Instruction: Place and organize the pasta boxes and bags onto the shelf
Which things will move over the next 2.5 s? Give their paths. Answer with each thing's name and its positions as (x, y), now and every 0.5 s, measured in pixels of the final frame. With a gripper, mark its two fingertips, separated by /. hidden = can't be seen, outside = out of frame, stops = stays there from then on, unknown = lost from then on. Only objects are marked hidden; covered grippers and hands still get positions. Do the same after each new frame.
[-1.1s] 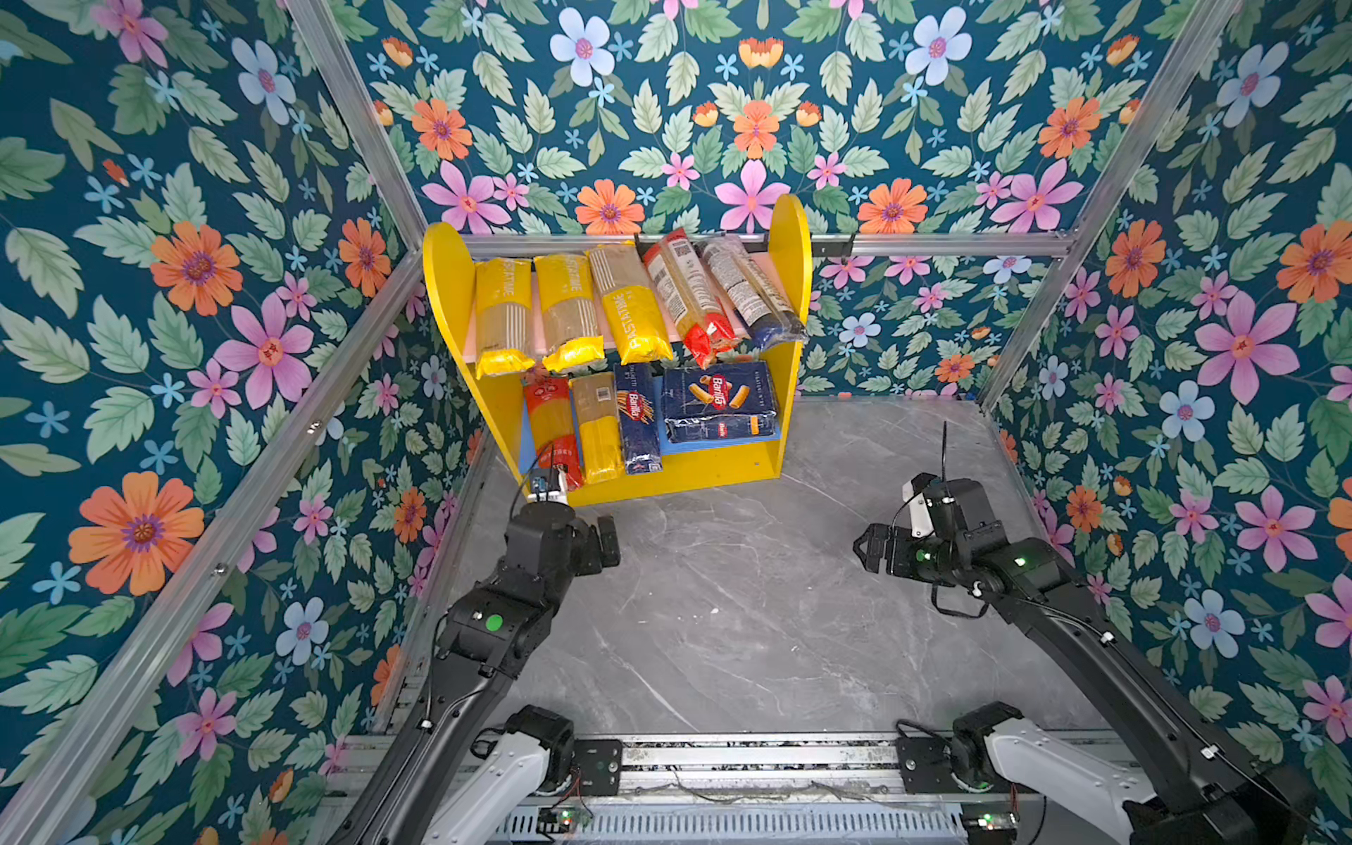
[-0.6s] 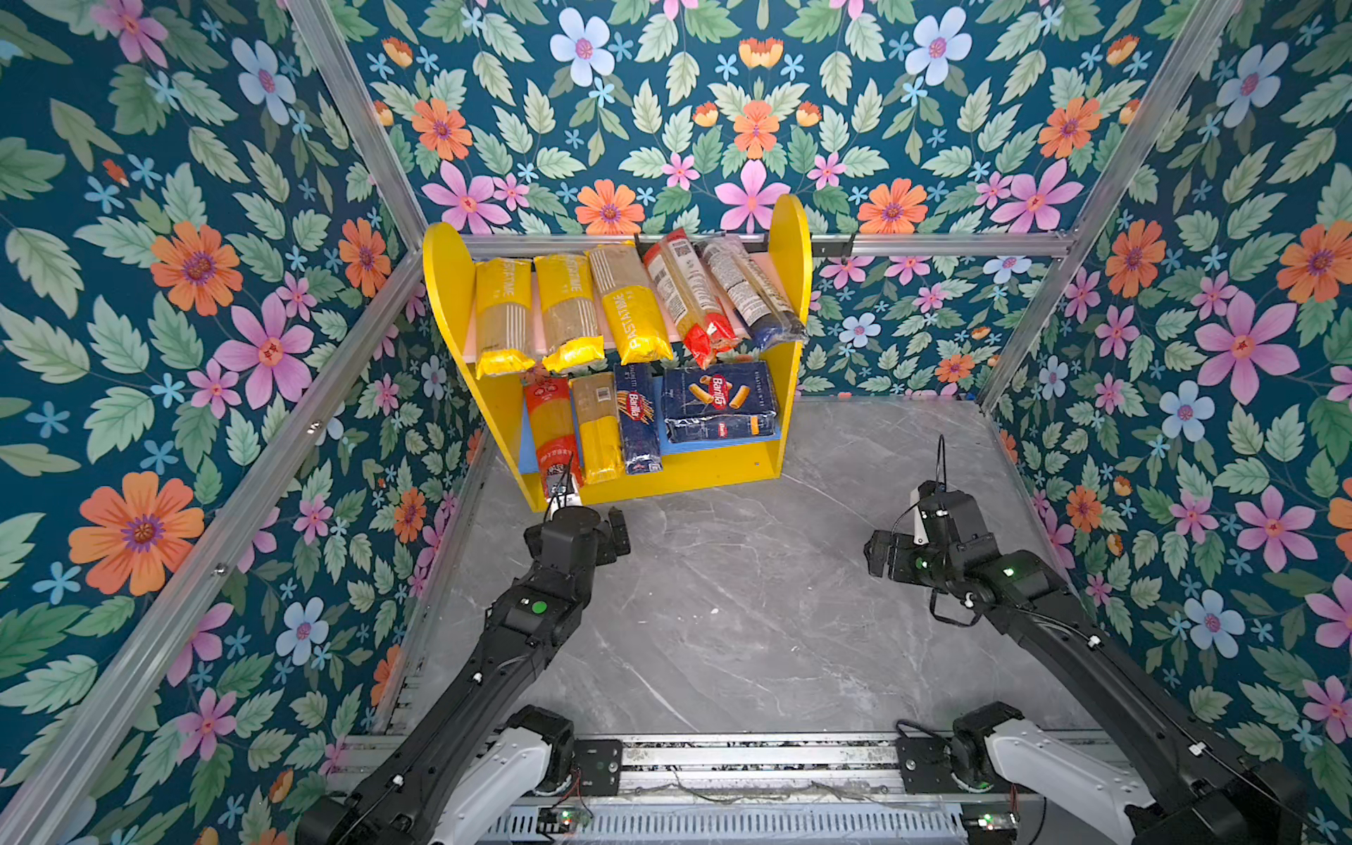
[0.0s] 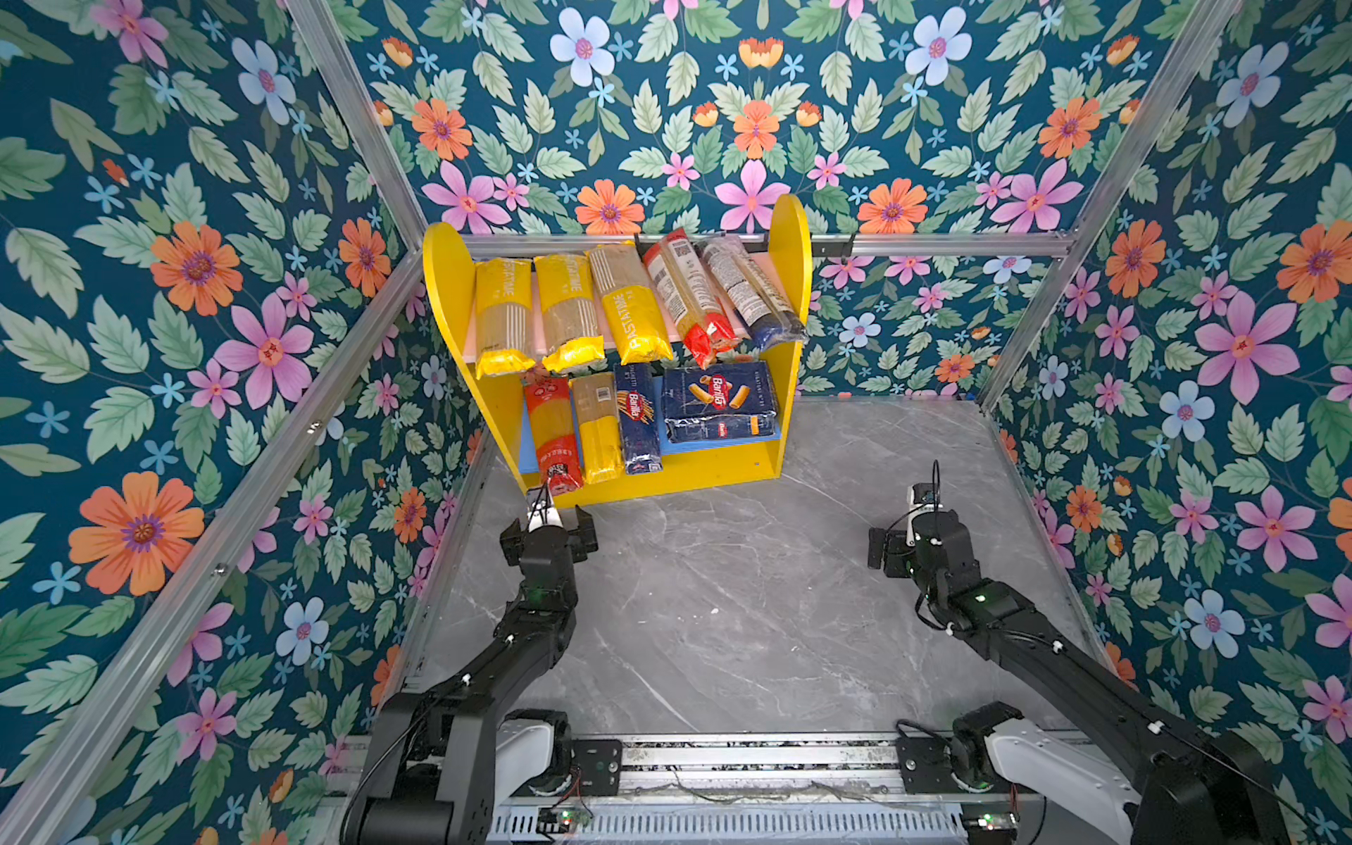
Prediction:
robot's right gripper: (871, 532)/(927, 534) (897, 507)/(952, 512) stops

